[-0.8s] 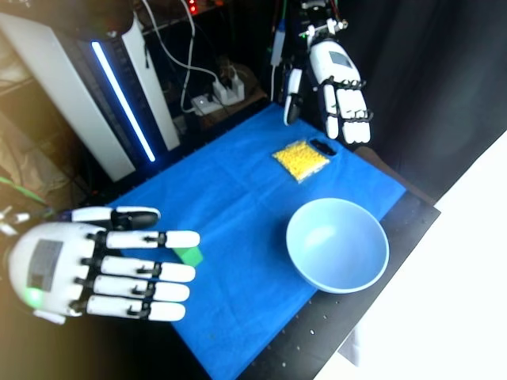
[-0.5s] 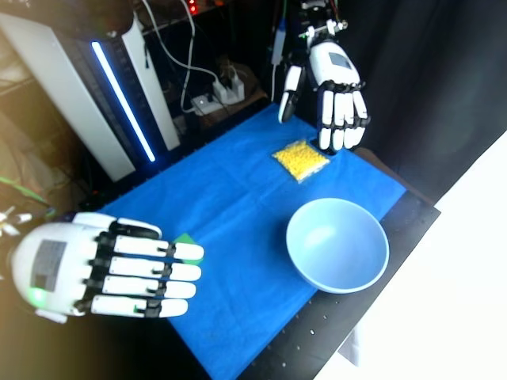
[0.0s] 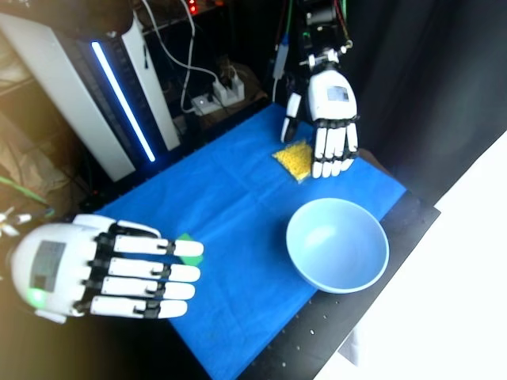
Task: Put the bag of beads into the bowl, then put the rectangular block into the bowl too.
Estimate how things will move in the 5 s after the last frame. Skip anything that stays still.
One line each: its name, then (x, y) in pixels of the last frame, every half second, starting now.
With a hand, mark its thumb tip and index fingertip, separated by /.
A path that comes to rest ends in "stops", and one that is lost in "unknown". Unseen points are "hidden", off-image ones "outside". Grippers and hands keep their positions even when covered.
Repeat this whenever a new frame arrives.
bag of yellow beads: (301, 160) (301, 157) (301, 154) (307, 161) (322, 183) (337, 212) (329, 253) stops
left robot hand: (159, 237)/(202, 249) (161, 236)/(204, 249) (163, 235)/(206, 249) (166, 235)/(208, 249) (170, 237)/(211, 250) (174, 235)/(215, 247) (176, 233)/(217, 246) (177, 227)/(220, 237) (175, 236)/(218, 252) (182, 237)/(219, 251) (186, 239)/(212, 246)
right robot hand: (284, 142)/(316, 177) (289, 142)/(315, 170) (294, 143)/(314, 164) (302, 151)/(323, 168) (317, 172)/(348, 190) (333, 199)/(363, 222) (303, 169)/(392, 197) (282, 128)/(343, 137) (277, 119)/(334, 123) (278, 120)/(336, 123) (279, 123)/(335, 129)

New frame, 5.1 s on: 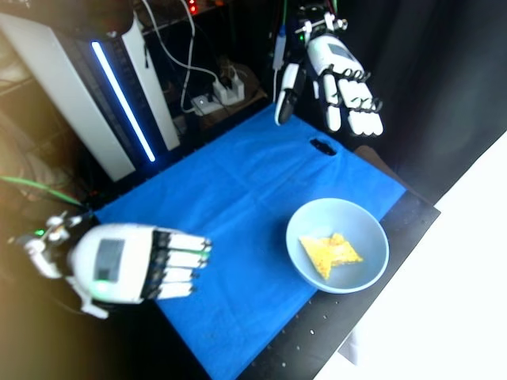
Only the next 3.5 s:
green rectangular block: (193, 252) (243, 236) hidden hidden (310, 260) stops
left robot hand: (187, 240)/(210, 245) (237, 219)/(263, 212) (304, 222)/(327, 219) (337, 225)/(359, 225) (319, 178)/(398, 174) (251, 171)/(331, 180) (164, 194)/(189, 222) (134, 191)/(135, 224)
right robot hand: (279, 123)/(334, 130) (278, 127)/(330, 133) (278, 129)/(333, 137) (279, 133)/(331, 140) (279, 133)/(329, 142) (273, 131)/(326, 139) (253, 101)/(318, 101) (256, 70)/(351, 93)

